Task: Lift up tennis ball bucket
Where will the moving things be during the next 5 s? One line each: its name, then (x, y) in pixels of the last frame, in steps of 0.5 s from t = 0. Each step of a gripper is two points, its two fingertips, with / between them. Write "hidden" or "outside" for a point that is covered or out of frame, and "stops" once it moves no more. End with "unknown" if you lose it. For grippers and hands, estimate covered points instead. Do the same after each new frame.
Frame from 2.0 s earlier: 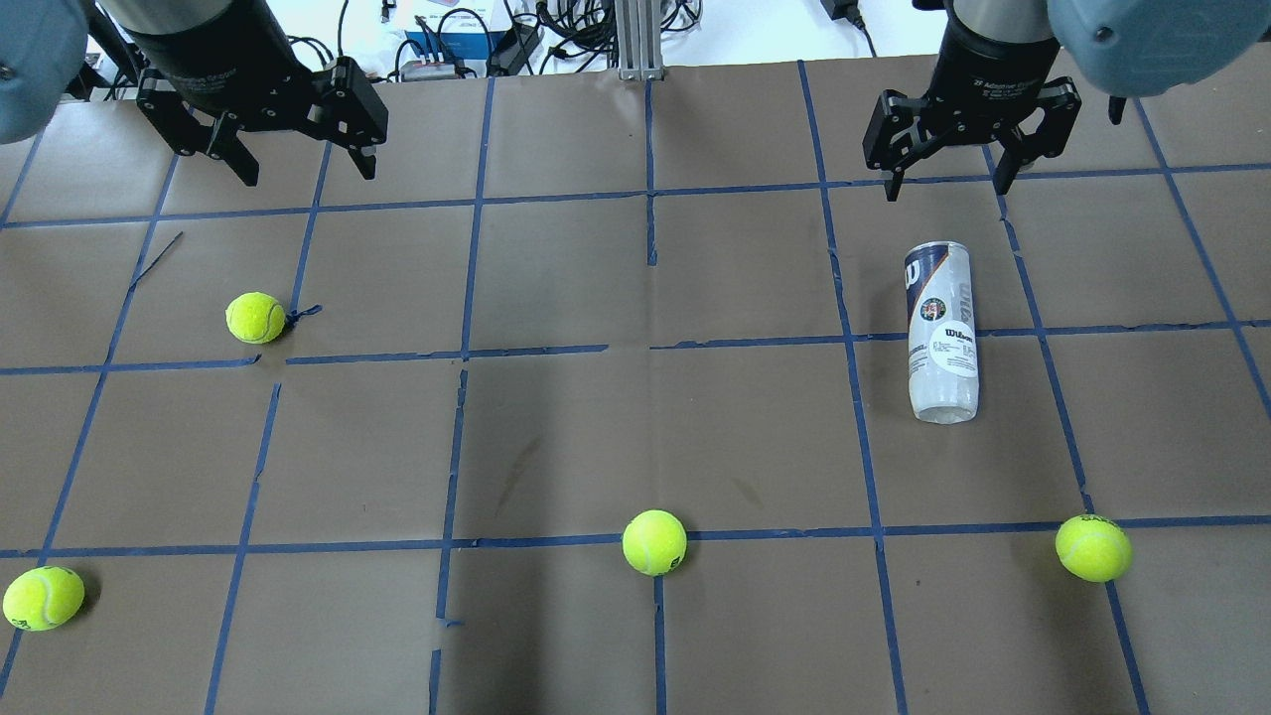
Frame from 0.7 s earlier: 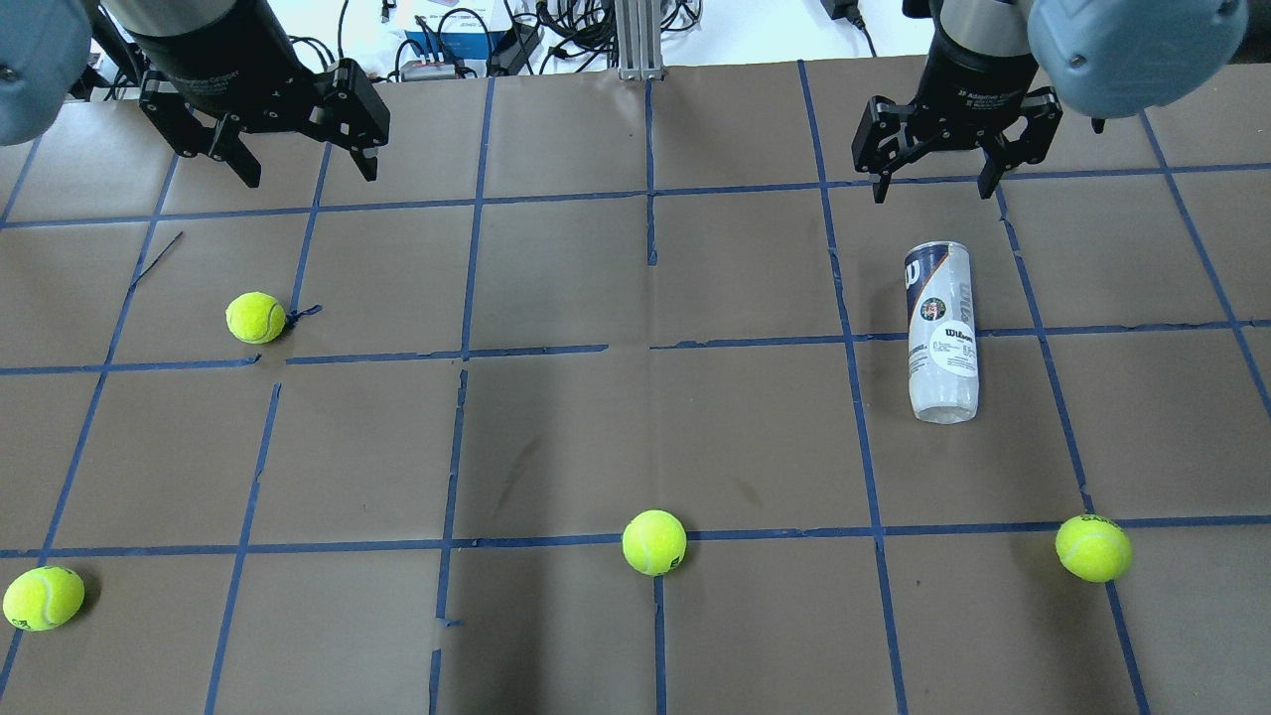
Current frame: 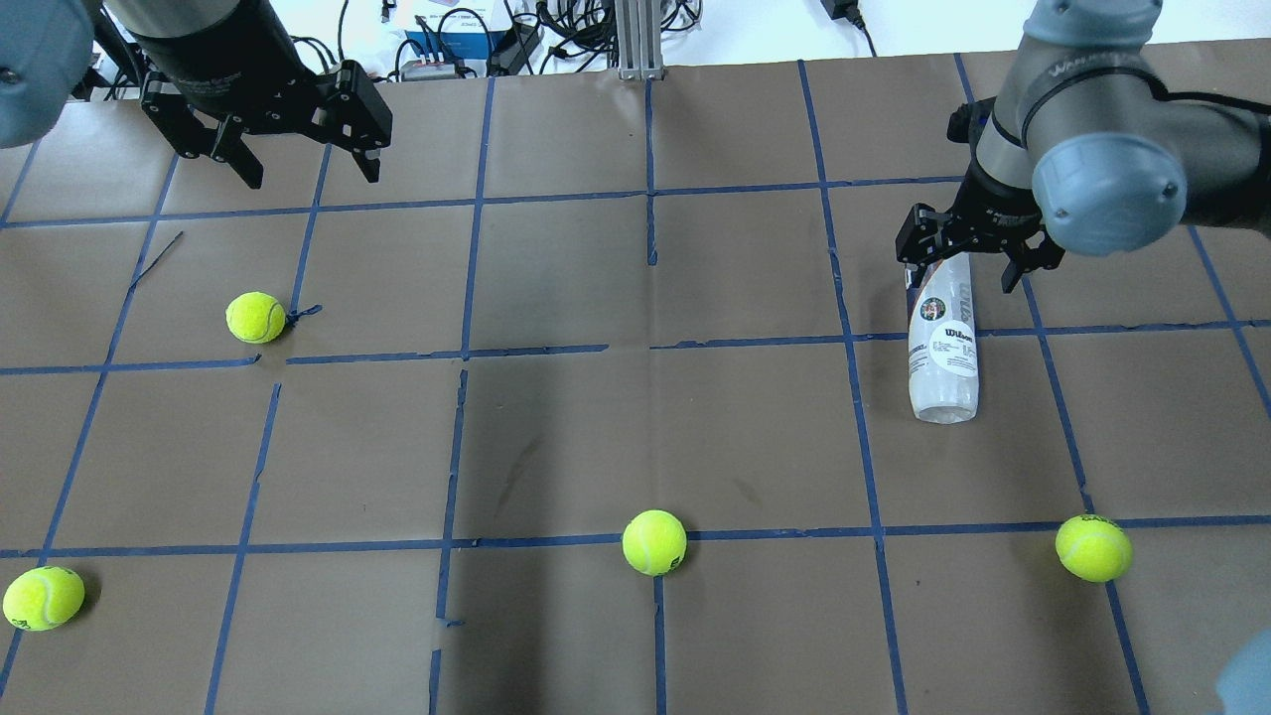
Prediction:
white and navy tennis ball can: (941, 332) (941, 332) (940, 332) (937, 324) (915, 298) (868, 257) (777, 219) (697, 202) (665, 203) (662, 216) (663, 234)
robot's right gripper: (922, 270)/(1007, 274) (914, 307)/(991, 313) (902, 316)/(972, 324) (911, 323)/(956, 327) (914, 293)/(956, 295) (842, 247)/(886, 239) (734, 228)/(764, 200) (684, 212)/(694, 173) (665, 226)/(666, 186) (663, 244)/(662, 197) (660, 243)/(663, 182)

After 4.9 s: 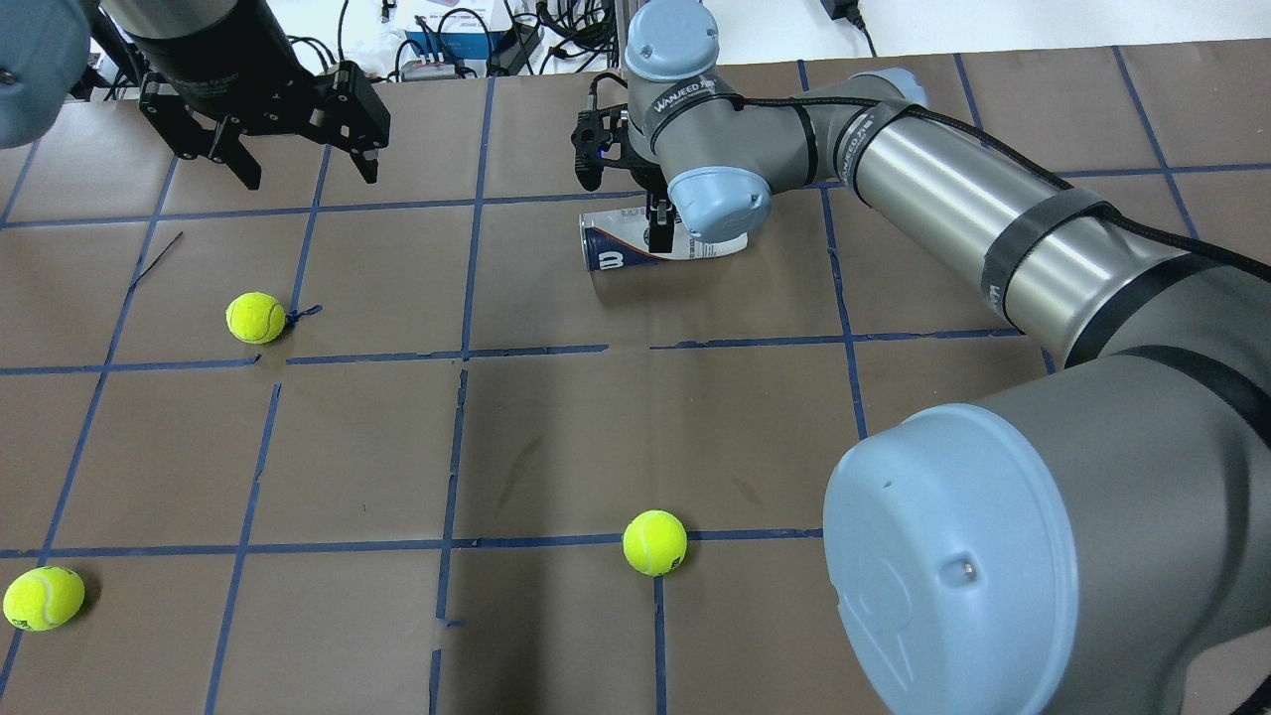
white and navy tennis ball can: (663, 234) (661, 232) (661, 232) (661, 232) (661, 232) (661, 232) (667, 231) (661, 219) (606, 180) (558, 181) (522, 185)
robot's left gripper: (262, 181)/(369, 175) (260, 180)/(365, 171) (370, 212)/(449, 195) (461, 218)/(522, 195) (533, 231)/(579, 200) (573, 237)/(608, 199) (616, 235)/(633, 215) (631, 196)/(634, 193) (577, 137)/(581, 134) (525, 143)/(530, 143) (552, 169)/(556, 170)
robot's right gripper: (661, 245)/(662, 184) (655, 230)/(672, 169) (690, 182)/(743, 135) (800, 150)/(879, 121) (854, 201)/(944, 183) (878, 208)/(972, 194) (884, 205)/(978, 190) (885, 207)/(979, 191) (899, 243)/(996, 228) (896, 195)/(990, 181) (896, 174)/(991, 160)

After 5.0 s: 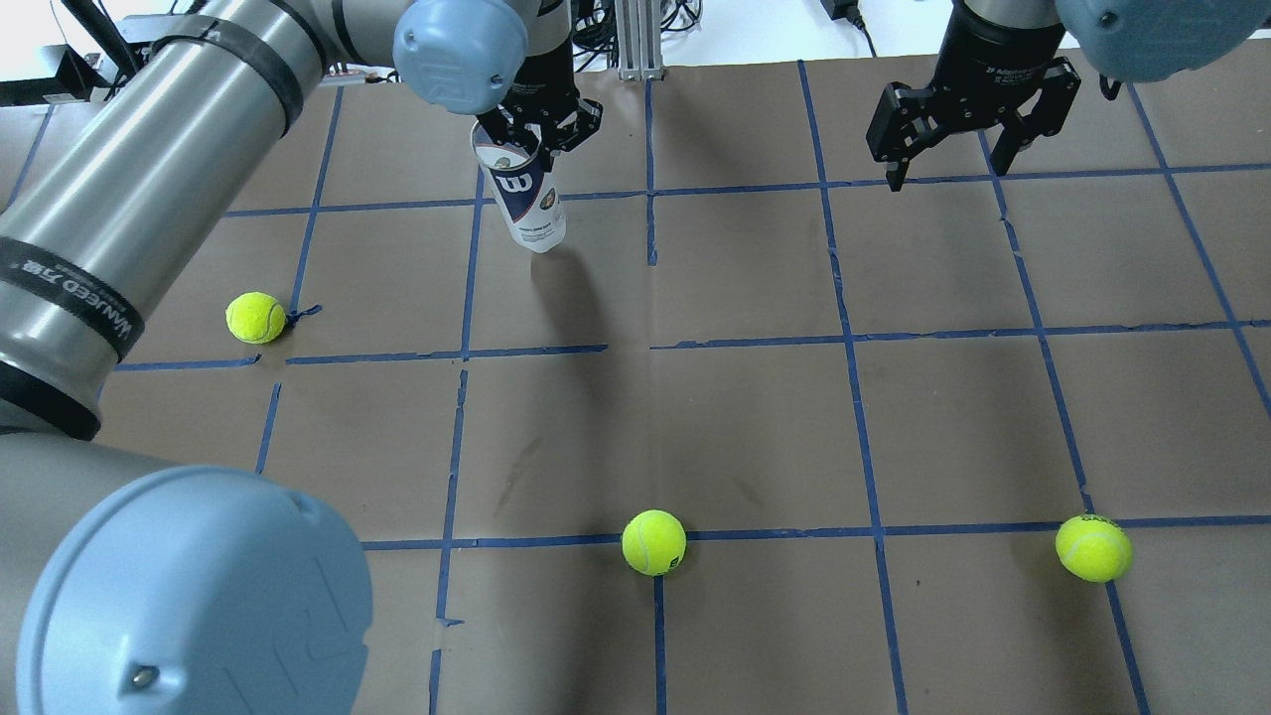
robot's left gripper: (552, 169)/(558, 170) (546, 159)/(593, 169) (485, 102)/(569, 110) (431, 116)/(525, 122) (347, 197)/(446, 196) (315, 217)/(415, 212) (308, 210)/(407, 205) stops
robot's right gripper: (896, 173)/(991, 159) (898, 156)/(994, 143) (895, 158)/(991, 145) (891, 160)/(986, 147) (871, 159)/(966, 150) (855, 155)/(953, 157) stops

